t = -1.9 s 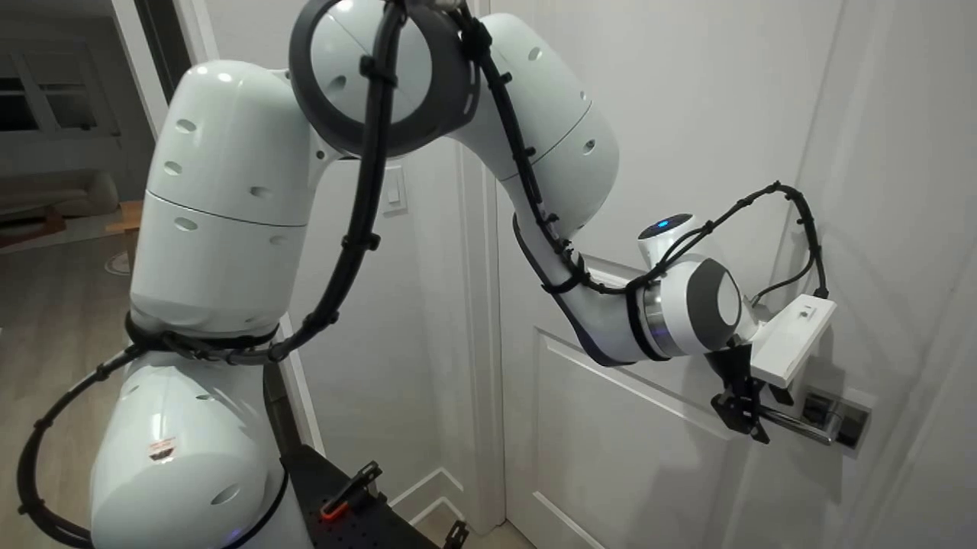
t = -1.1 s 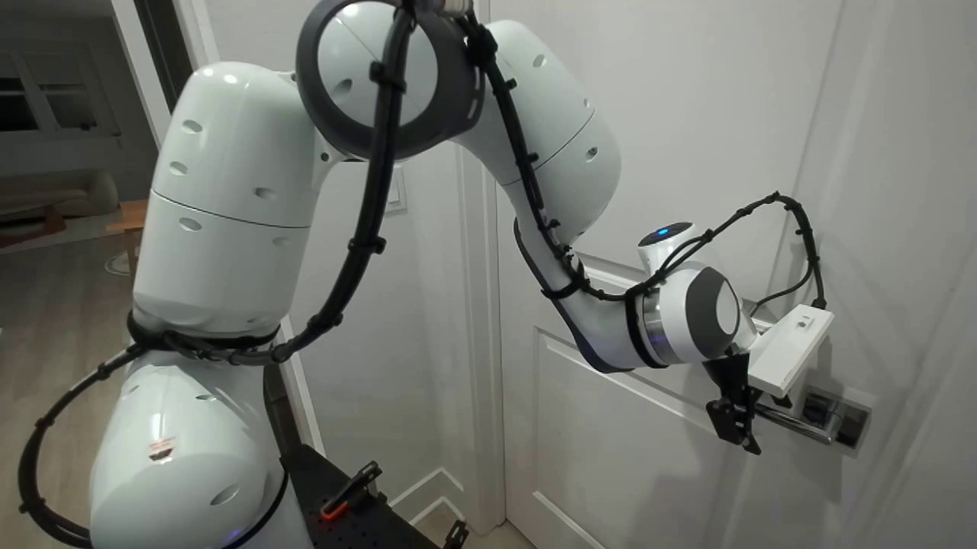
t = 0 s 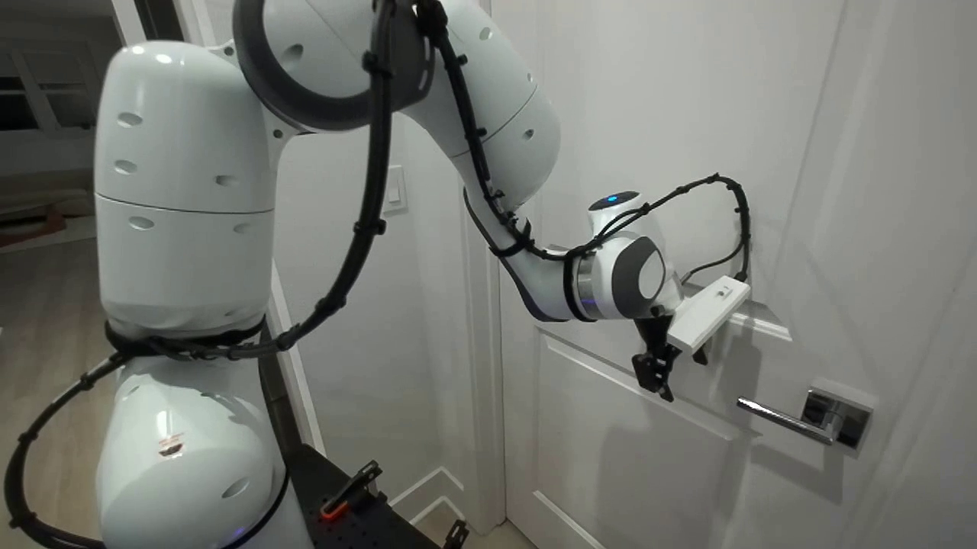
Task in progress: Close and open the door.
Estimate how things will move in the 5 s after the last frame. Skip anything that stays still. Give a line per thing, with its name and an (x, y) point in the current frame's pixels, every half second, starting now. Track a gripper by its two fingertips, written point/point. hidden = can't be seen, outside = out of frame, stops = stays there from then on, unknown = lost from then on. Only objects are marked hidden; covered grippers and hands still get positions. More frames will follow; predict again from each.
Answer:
gripper: (702, 363)/(673, 397) (662, 345)/(635, 374) (617, 322)/(588, 345) (591, 305)/(555, 325) (599, 300)/(564, 321) (598, 299)/(563, 320) (623, 305)/(591, 331) (675, 339)/(646, 372) (710, 358)/(684, 397) (730, 369)/(703, 412) (743, 389)/(715, 436)

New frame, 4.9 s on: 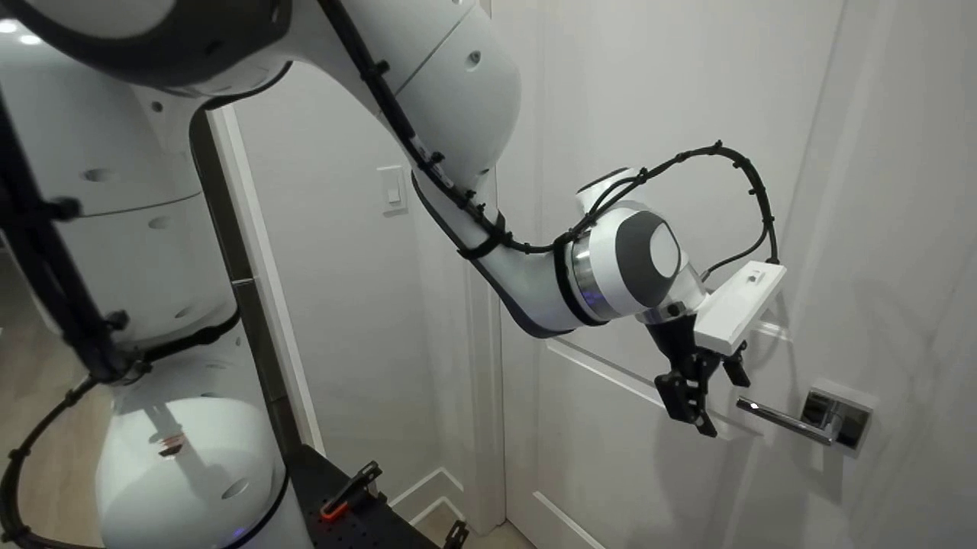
gripper: (741, 383)/(712, 429) (747, 391)/(720, 439) (759, 393)/(734, 442) (769, 399)/(744, 447) (767, 406)/(741, 454) (774, 410)/(748, 458) (788, 419)/(762, 468) (796, 428)/(779, 464) (795, 447)/(791, 455) (792, 460)/(791, 461) (800, 469)/(800, 470)

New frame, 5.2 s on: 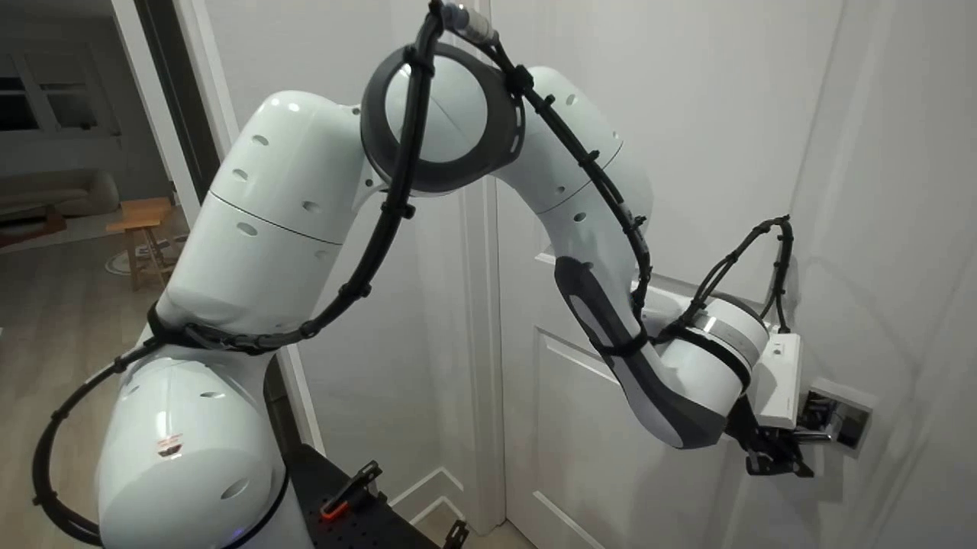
gripper: (804, 470)/(804, 471) (818, 476)/(818, 477) (823, 476)/(823, 476) (824, 473)/(824, 474) (819, 471)/(820, 472) (826, 463)/(827, 463) (831, 454)/(831, 455) (834, 444)/(834, 451) (834, 425)/(833, 463) (826, 406)/(818, 455) (820, 389)/(805, 434)

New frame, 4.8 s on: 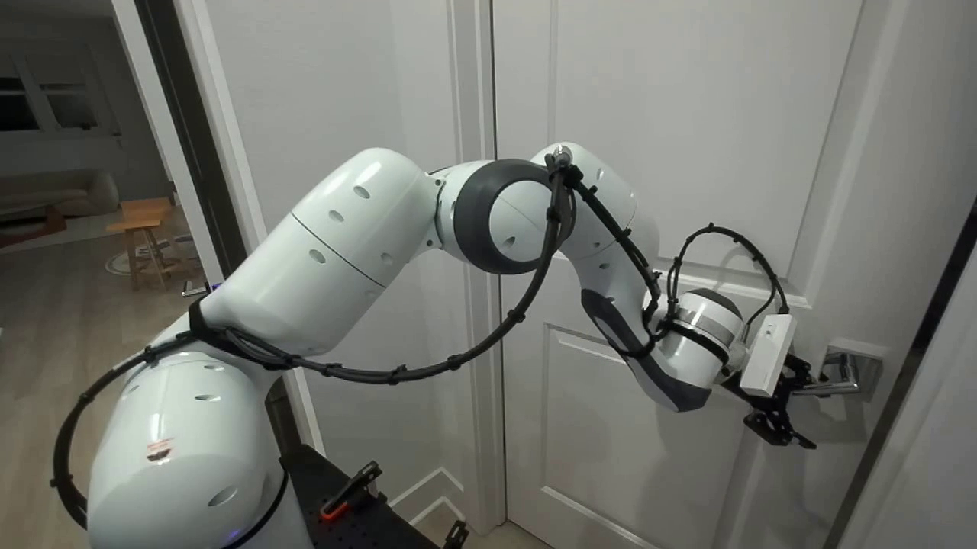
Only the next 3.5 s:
gripper: (822, 396)/(810, 442) (820, 376)/(802, 419) (814, 359)/(792, 400) (817, 340)/(793, 381) (804, 326)/(780, 365) (784, 303)/(757, 338) (756, 281)/(724, 311) (729, 268)/(693, 292)

